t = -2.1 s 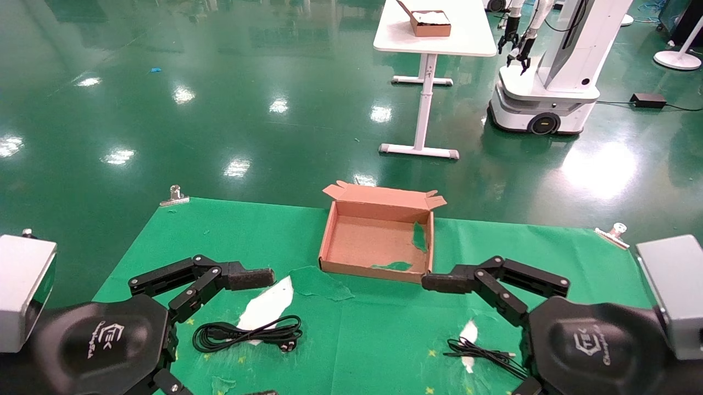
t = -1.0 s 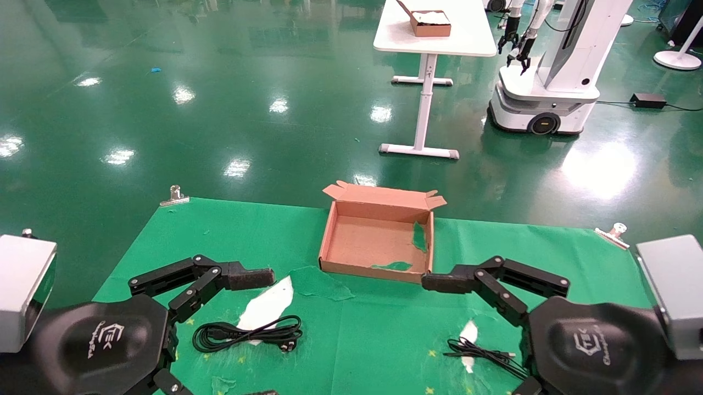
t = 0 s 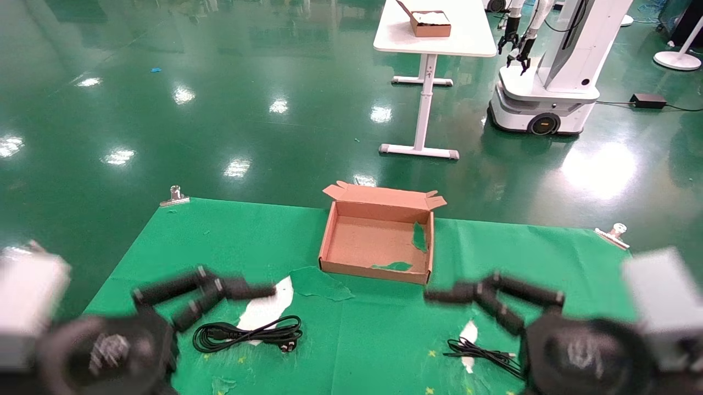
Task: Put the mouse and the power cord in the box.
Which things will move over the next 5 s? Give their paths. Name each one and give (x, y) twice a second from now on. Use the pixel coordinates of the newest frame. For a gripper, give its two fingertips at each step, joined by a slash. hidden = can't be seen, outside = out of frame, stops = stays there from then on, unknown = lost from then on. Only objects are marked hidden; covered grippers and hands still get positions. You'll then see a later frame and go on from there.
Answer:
black coiled power cord: (248, 335) (248, 335) (248, 335) (248, 335) (248, 335) (248, 335) (248, 335) (248, 335) (248, 334) (249, 322) (250, 303)
robot's left gripper: outside/(273, 323) outside/(257, 348) (260, 388)/(259, 337) (263, 353)/(260, 311) (264, 344)/(262, 303) (260, 345)/(258, 304) (258, 345)/(258, 305) (258, 345)/(258, 305) (259, 344)/(258, 306) (261, 338)/(261, 312) (262, 330)/(262, 320)
robot's right gripper: (432, 392)/(439, 308) outside/(459, 340) outside/(464, 339) outside/(483, 338) outside/(535, 357) (509, 372)/(523, 331) (493, 360)/(506, 321) (479, 353)/(491, 316) (479, 352)/(491, 317) (479, 347)/(487, 322) (480, 340)/(483, 330)

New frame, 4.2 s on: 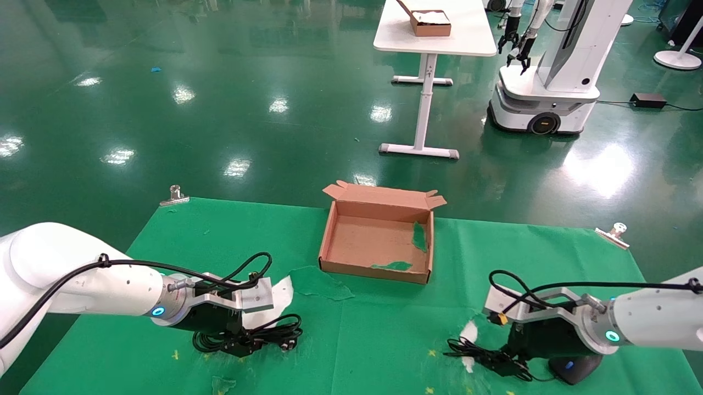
black coiled power cord: (248, 334) (249, 315) (251, 296) (266, 273) (339, 232) (382, 209) (384, 227) (402, 286) stops
black wired mouse: (573, 359) (572, 354) (570, 349) (564, 339) (541, 307) (522, 285) (516, 286) (516, 298) (452, 265) (414, 247) (416, 252)
robot's left gripper: (260, 342)/(259, 307) (262, 335)/(261, 315) (261, 326)/(261, 318) (284, 272)/(283, 265) (355, 223)/(355, 216) (388, 216)/(389, 209) (378, 221)/(379, 208) (355, 232)/(354, 205) (305, 236)/(299, 200) (291, 243)/(284, 205) (291, 243)/(284, 205)
robot's right gripper: (479, 351)/(490, 318) (479, 344)/(485, 325) (480, 337)/(482, 331) (482, 285)/(483, 282) (513, 236)/(514, 233) (532, 227)/(533, 224) (510, 218)/(511, 214) (497, 219)/(498, 216) (440, 187)/(441, 183) (392, 186)/(393, 182) (389, 164)/(390, 161)

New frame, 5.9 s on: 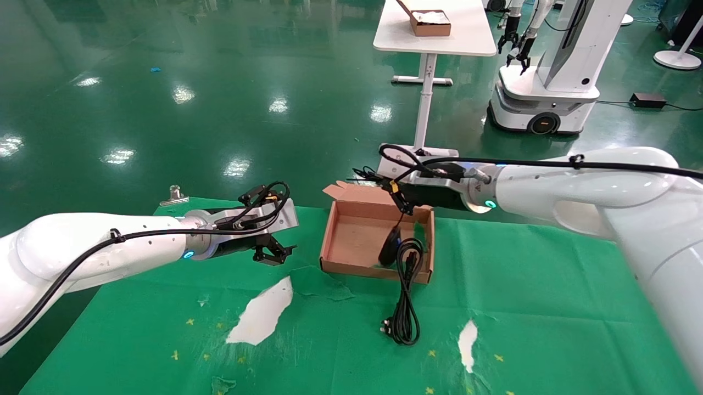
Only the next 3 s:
black wired mouse: (390, 247) (404, 237) stops
robot's left gripper: (291, 244)/(284, 205) (290, 244)/(283, 205) (290, 243)/(283, 205) (297, 253)/(288, 214) (322, 281)/(307, 241) (332, 293)/(314, 249) (315, 315)/(299, 256)
robot's right gripper: (380, 175)/(381, 172) (380, 176)/(382, 168) (376, 187)/(385, 164) (377, 202)/(397, 167) (388, 223)/(413, 180) (408, 283)/(426, 221) (428, 375)/(434, 281)

